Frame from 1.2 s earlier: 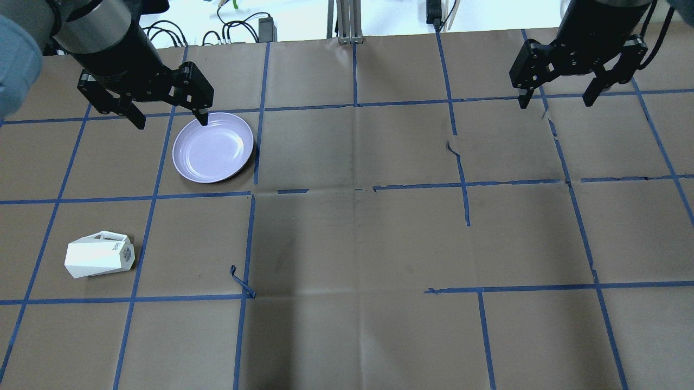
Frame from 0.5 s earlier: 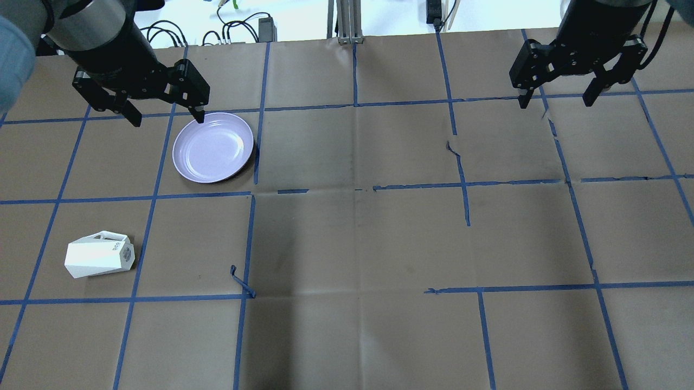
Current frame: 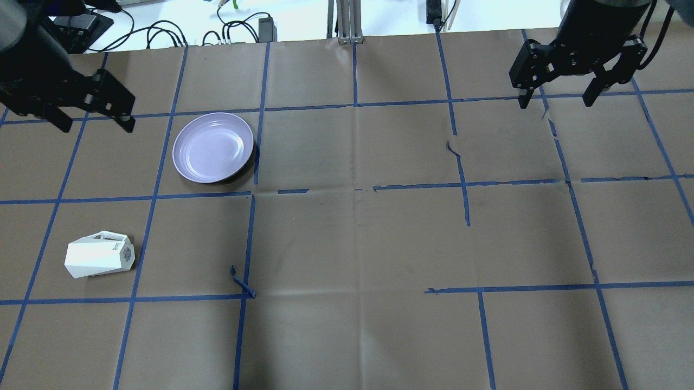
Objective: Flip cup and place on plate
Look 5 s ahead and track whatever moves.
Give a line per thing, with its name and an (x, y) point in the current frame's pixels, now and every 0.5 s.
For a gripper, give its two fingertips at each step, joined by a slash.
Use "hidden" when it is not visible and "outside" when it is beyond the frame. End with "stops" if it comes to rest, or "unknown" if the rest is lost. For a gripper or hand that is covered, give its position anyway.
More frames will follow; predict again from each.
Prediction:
white faceted cup: (100, 255) (100, 255) (100, 255) (100, 255) (100, 255) (100, 255) (100, 255) (100, 253) (96, 234) (88, 205) (127, 178)
robot's left gripper: (62, 127)/(120, 128) outside/(16, 156) outside outside (22, 232)/(30, 225) (60, 238)/(60, 232) (83, 254)/(78, 246) (82, 252)/(79, 249) (71, 236)/(71, 236) (69, 202)/(69, 202) (105, 161)/(106, 161)

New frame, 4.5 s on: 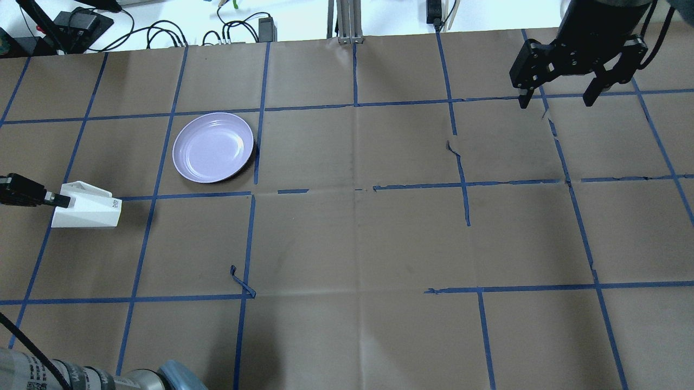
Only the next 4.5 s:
white faceted cup: (86, 207) (124, 180) (162, 152) (190, 144) (201, 151) (204, 152) (205, 150) stops
robot's left gripper: (68, 205)/(68, 205) (100, 164)/(101, 164) (164, 138)/(165, 139) (198, 142)/(200, 143) (209, 147)/(210, 148) (209, 147)/(212, 149) (192, 132)/(221, 144) (181, 119)/(224, 127) (174, 119)/(225, 123) (171, 120)/(224, 124)

